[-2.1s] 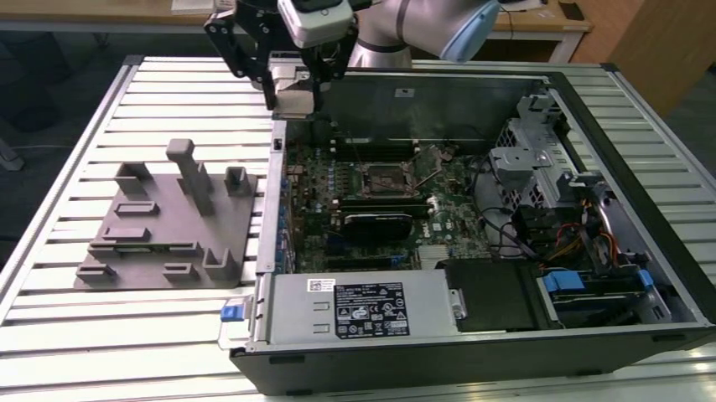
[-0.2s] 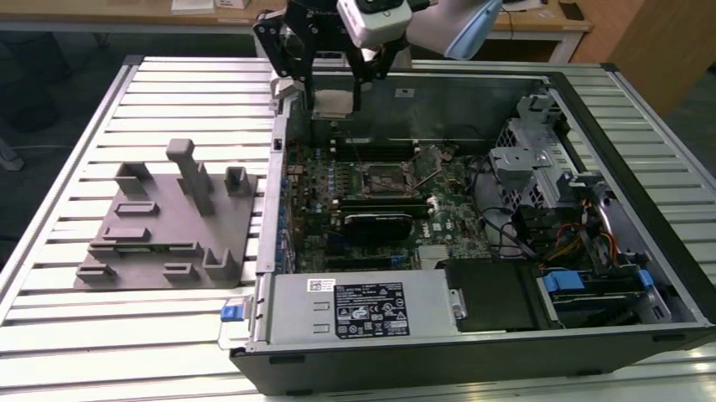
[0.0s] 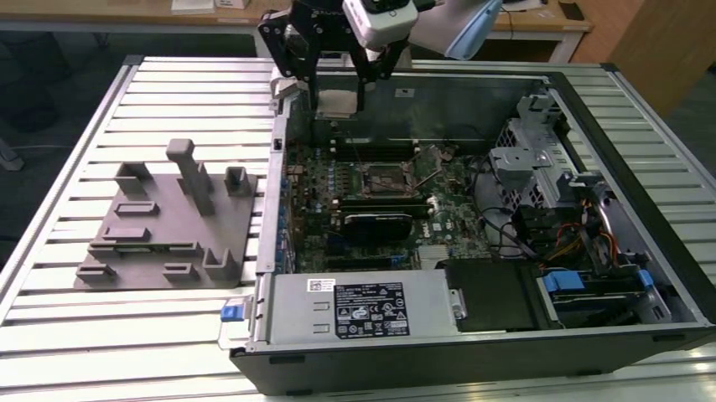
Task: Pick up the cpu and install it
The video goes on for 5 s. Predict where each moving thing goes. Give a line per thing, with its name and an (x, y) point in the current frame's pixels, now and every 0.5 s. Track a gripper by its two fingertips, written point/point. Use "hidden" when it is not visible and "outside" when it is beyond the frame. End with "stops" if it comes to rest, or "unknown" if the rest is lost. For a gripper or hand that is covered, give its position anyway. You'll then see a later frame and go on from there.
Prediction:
silver square CPU: (337, 104) (345, 104) (355, 104) (359, 105) (359, 106) (359, 108) (362, 114) (363, 119) (365, 123) (366, 128) (366, 134)
gripper: (356, 117)/(318, 116) (365, 117)/(327, 116) (373, 117)/(335, 116) (378, 117)/(341, 116) (378, 117)/(341, 117) (379, 121)/(341, 120) (380, 126)/(343, 125) (381, 130)/(345, 129) (382, 134)/(347, 134) (383, 139)/(348, 139) (383, 144)/(349, 144)

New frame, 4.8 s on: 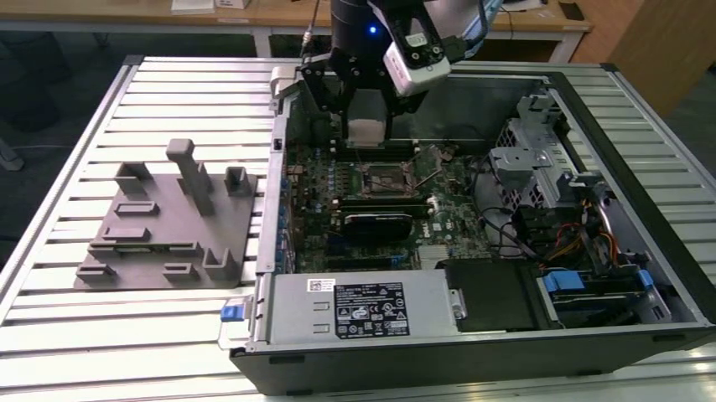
silver square CPU: (366, 133) (367, 137) (369, 140) (371, 143) (373, 146) (374, 150) (376, 153) (377, 156) stops
gripper: (383, 142)/(348, 142) (385, 147)/(350, 146) (386, 150)/(352, 149) (387, 153)/(354, 152) (389, 156)/(355, 156) (389, 159)/(357, 159) (390, 162)/(358, 161) (391, 165)/(359, 164) stops

